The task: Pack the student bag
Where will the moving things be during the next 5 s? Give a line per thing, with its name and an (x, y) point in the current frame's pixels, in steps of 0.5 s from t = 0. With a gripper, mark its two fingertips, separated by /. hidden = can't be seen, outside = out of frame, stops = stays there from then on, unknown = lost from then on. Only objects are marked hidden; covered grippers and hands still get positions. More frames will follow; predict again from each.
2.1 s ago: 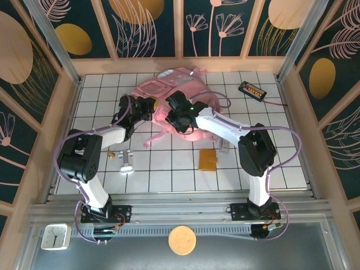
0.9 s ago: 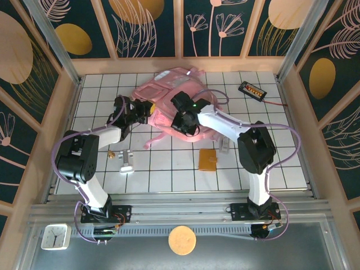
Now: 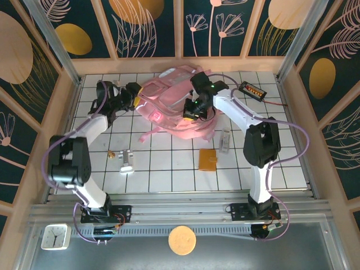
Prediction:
pink backpack: (177, 102) (174, 103) (172, 104) (170, 106) (161, 106) stops
robot's left gripper: (139, 98)/(142, 88) (166, 123)/(167, 115) (167, 118)/(167, 114) (157, 119)/(157, 119) (136, 113)/(137, 108) (135, 124)/(136, 115) (137, 124)/(138, 114) (138, 129)/(138, 119) (138, 130)/(138, 119) (142, 124)/(143, 113) (147, 123)/(146, 114)
robot's right gripper: (185, 118)/(185, 118) (177, 119)/(177, 119) (174, 120)/(175, 120) (184, 124)/(184, 124) (187, 118)/(187, 118) (168, 126)/(176, 126) (158, 128)/(167, 127) (157, 123)/(165, 122) (162, 124)/(164, 124) (160, 119)/(161, 119) (159, 121)/(159, 121)

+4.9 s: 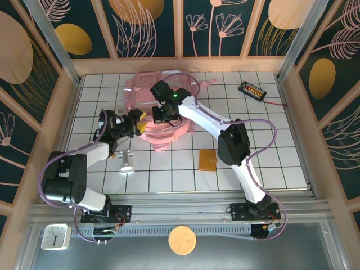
robot's left gripper: (146, 123)/(145, 113) (148, 123)/(148, 115) (147, 119)/(147, 119) (143, 116)/(143, 116) (140, 118)/(140, 118) (139, 120)/(141, 114) (127, 109)/(138, 102) (151, 106)/(158, 115) (153, 105)/(157, 113) (150, 110)/(156, 121) (150, 107)/(155, 118)
robot's right gripper: (159, 121)/(159, 121) (157, 122)/(157, 122) (168, 124)/(168, 124) (186, 116)/(186, 116) (191, 98)/(191, 98) (193, 96)/(200, 91) (193, 73)/(205, 78) (187, 86)/(197, 95) (189, 90)/(199, 98) (189, 91)/(199, 100) (186, 94)/(196, 101)

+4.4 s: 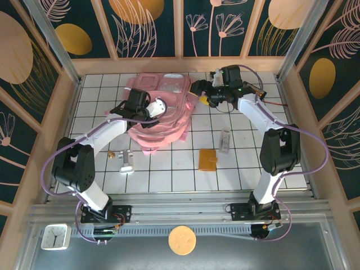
robot's left gripper: (151, 108)/(156, 119) (150, 108)/(155, 119) (154, 115)/(155, 115) (154, 116)/(154, 117) (153, 117)/(153, 117) (152, 119)/(152, 119) (152, 120)/(152, 120) (152, 120)/(152, 120) (152, 120)/(152, 121) (152, 120)/(152, 121) (155, 120)/(156, 120)
robot's right gripper: (189, 91)/(199, 99) (186, 93)/(196, 101) (181, 102)/(194, 100) (181, 114)/(187, 101) (178, 115)/(182, 101) (176, 117)/(179, 104) (174, 117)/(175, 107) (175, 119)/(176, 113) (177, 117)/(177, 116) (176, 121)/(176, 121) (173, 123)/(174, 123)

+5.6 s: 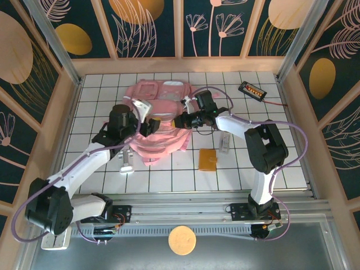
pink backpack: (158, 118) (158, 118) (158, 118) (158, 118) (158, 118) (159, 117) (162, 118) (162, 117) (164, 117) stops
robot's left gripper: (149, 112)/(159, 119) (128, 123)/(131, 115) (133, 124)/(135, 116) (133, 128)/(136, 119) (135, 125)/(136, 122) (137, 122)/(137, 122) (140, 122)/(140, 122) (142, 121)/(142, 121) (145, 120)/(145, 120) stops
robot's right gripper: (173, 125)/(173, 125) (174, 126)/(174, 126) (174, 126)/(174, 126) (174, 126)/(174, 126) (174, 126)/(174, 126) (174, 125)/(174, 125) (165, 129)/(165, 129) (158, 127)/(159, 127) (149, 134)/(157, 136) (186, 114)/(193, 120) (182, 113)/(187, 117)

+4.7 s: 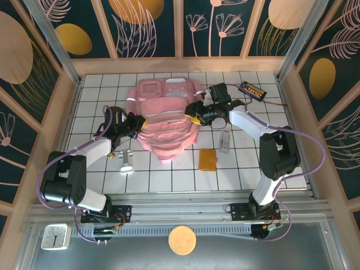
pink backpack: (165, 116) (166, 116) (166, 116) (163, 115) (161, 114) (158, 113) (157, 112) (157, 111) (159, 113) (161, 113) (159, 112)
robot's left gripper: (146, 121)/(146, 120) (146, 120)/(146, 120) (145, 120)/(146, 118) (145, 118)/(151, 115) (149, 119)/(155, 118) (143, 114)/(151, 115) (141, 112)/(147, 113) (145, 112)/(146, 112) (124, 114)/(124, 114) (138, 111)/(148, 111) (141, 116)/(150, 115)
robot's right gripper: (185, 115)/(191, 120) (180, 110)/(185, 115) (180, 109)/(180, 109) (172, 104)/(172, 104) (167, 99)/(167, 99) (163, 97)/(163, 97) (159, 95)/(160, 95) (159, 94)/(159, 95) (169, 97)/(170, 97) (167, 95)/(167, 95) (158, 92)/(158, 92)

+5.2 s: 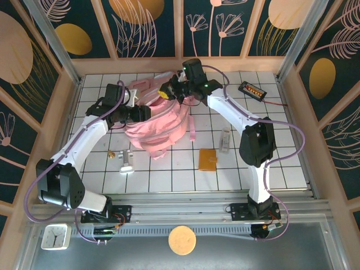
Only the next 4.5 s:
pink backpack: (157, 112) (158, 109) (159, 107) (158, 110) (159, 113) (162, 114) (166, 117) stops
robot's left gripper: (140, 114)/(149, 113) (143, 109)/(149, 108) (149, 107)/(149, 107) (139, 111)/(139, 111) (124, 114)/(124, 114) (134, 114)/(134, 114) (143, 118)/(143, 118) (144, 120)/(145, 120) stops
robot's right gripper: (158, 92)/(158, 93) (157, 89)/(157, 89) (157, 89)/(157, 89) (161, 93)/(162, 93) (167, 96)/(167, 96) (174, 91)/(177, 97) (172, 99)/(179, 106) (173, 112)/(179, 120) (170, 103)/(175, 110) (163, 102)/(167, 108)

